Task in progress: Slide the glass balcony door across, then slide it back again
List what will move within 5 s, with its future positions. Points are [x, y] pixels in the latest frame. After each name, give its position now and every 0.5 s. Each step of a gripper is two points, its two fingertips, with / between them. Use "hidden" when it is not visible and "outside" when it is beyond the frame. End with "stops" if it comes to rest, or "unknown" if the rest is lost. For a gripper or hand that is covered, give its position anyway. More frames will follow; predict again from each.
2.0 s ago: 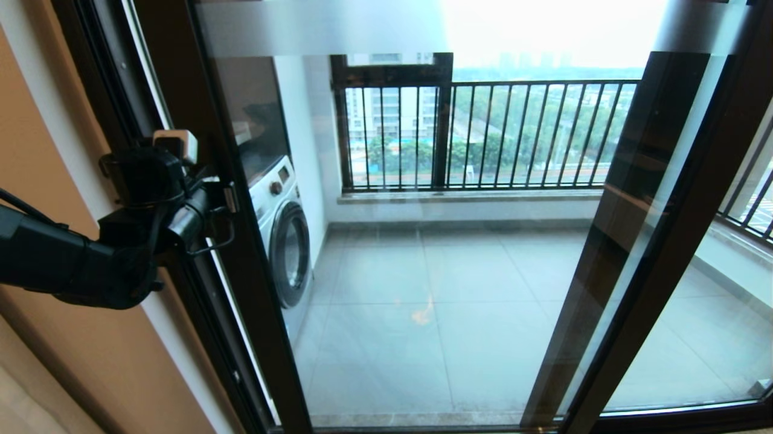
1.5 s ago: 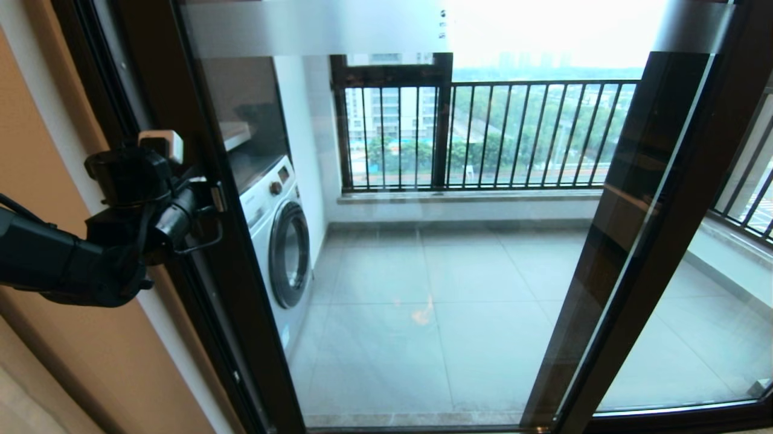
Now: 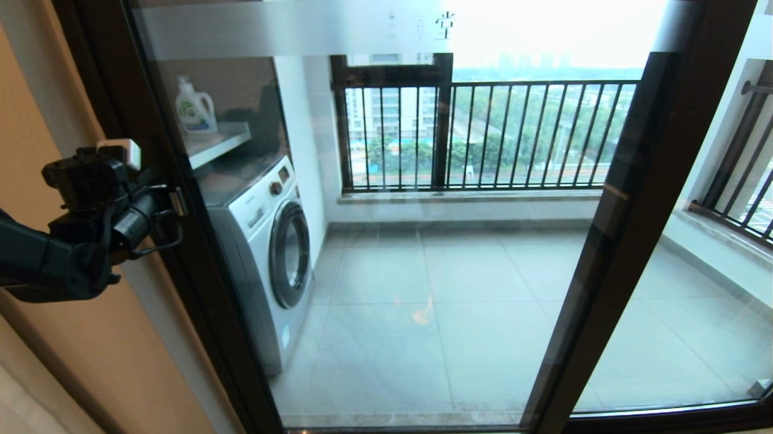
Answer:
robot's left gripper: [149, 179]/[151, 179] [139, 179]/[141, 179] [145, 176]/[147, 176] [167, 174]/[169, 174] [167, 187]/[169, 187] [121, 201]/[123, 201] [125, 205]/[127, 205] [149, 211]/[151, 211] [176, 209]/[178, 209] [190, 196]/[191, 196] [194, 176]/[196, 176]

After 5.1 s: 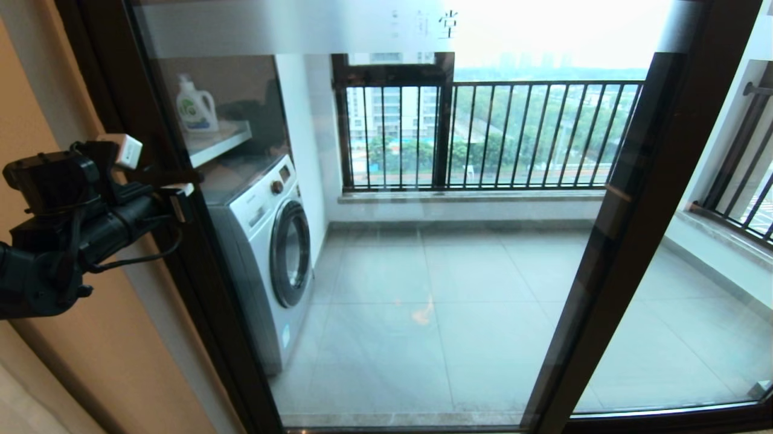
robot's left gripper: [195, 175]/[197, 175] [194, 210]/[196, 210] [133, 186]/[135, 186] [142, 131]/[144, 131] [193, 150]/[195, 150] [195, 186]/[196, 186] [180, 199]/[182, 199] [167, 211]/[169, 211] [162, 217]/[163, 217] [152, 217]/[154, 217] [151, 205]/[153, 205]

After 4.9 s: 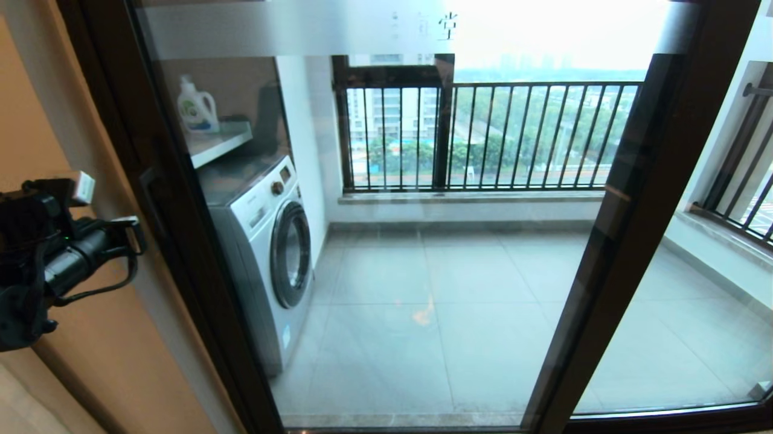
robot's left gripper: [146, 208]/[148, 208] [147, 203]/[149, 203] [138, 175]/[140, 175] [147, 165]/[149, 165] [137, 178]/[139, 178] [129, 179]/[132, 179] [137, 168]/[139, 168] [146, 175]/[148, 175] [139, 173]/[141, 173] [104, 176]/[106, 176] [108, 181]/[110, 181]

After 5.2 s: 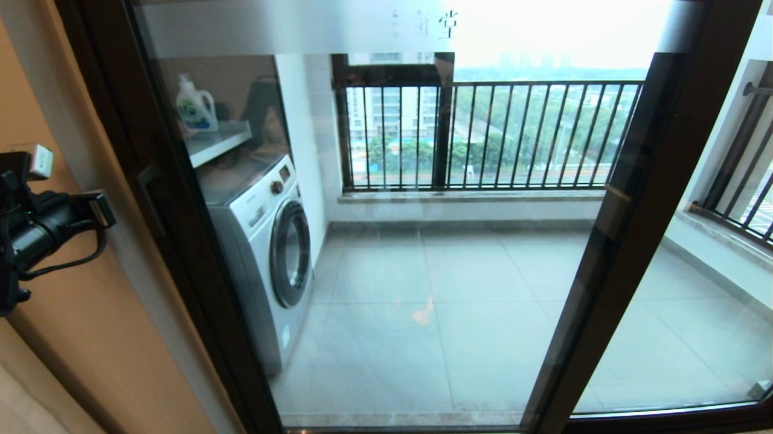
robot's left gripper: [112, 180]/[114, 180] [128, 177]/[130, 176] [129, 175]/[131, 175] [135, 166]/[137, 166] [154, 160]/[156, 160] [169, 158]/[170, 158] [175, 158]/[177, 158] stops

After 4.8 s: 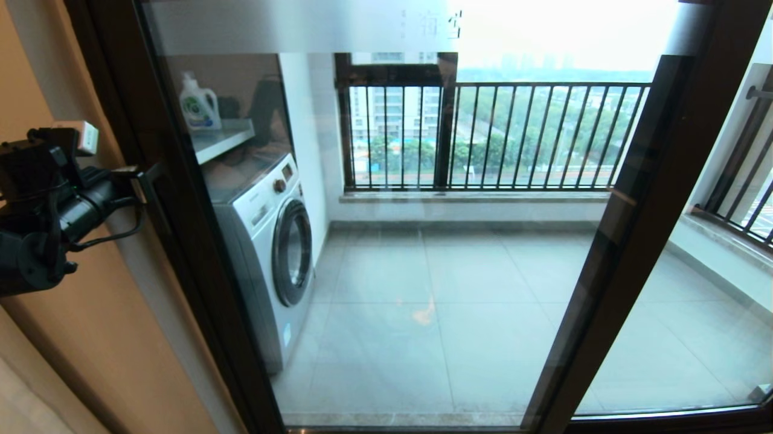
dark-framed glass sliding door: [428, 205] [442, 205] [482, 206] [522, 208] [547, 210] [559, 212] [567, 212] [574, 213] [582, 213] [597, 215] [609, 216]
robot's left gripper: [177, 156]/[178, 156] [187, 156]/[189, 156] [228, 156]/[230, 156] [239, 150]/[240, 150] [267, 140]/[268, 140] [303, 138]/[304, 138] [346, 147]/[348, 147] [376, 151]/[378, 152] [404, 148]/[406, 149] [423, 150]/[425, 151] [398, 157]/[400, 158]

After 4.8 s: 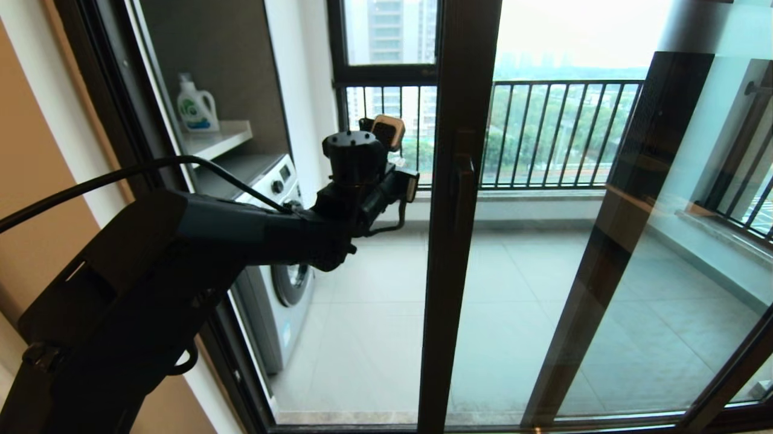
robot's left gripper: [411, 151]/[413, 151] [352, 170]/[354, 170] [230, 179]/[232, 179] outside outside outside outside outside stops
robot's right gripper: outside outside outside outside outside outside outside outside outside outside [563, 224]/[565, 224]

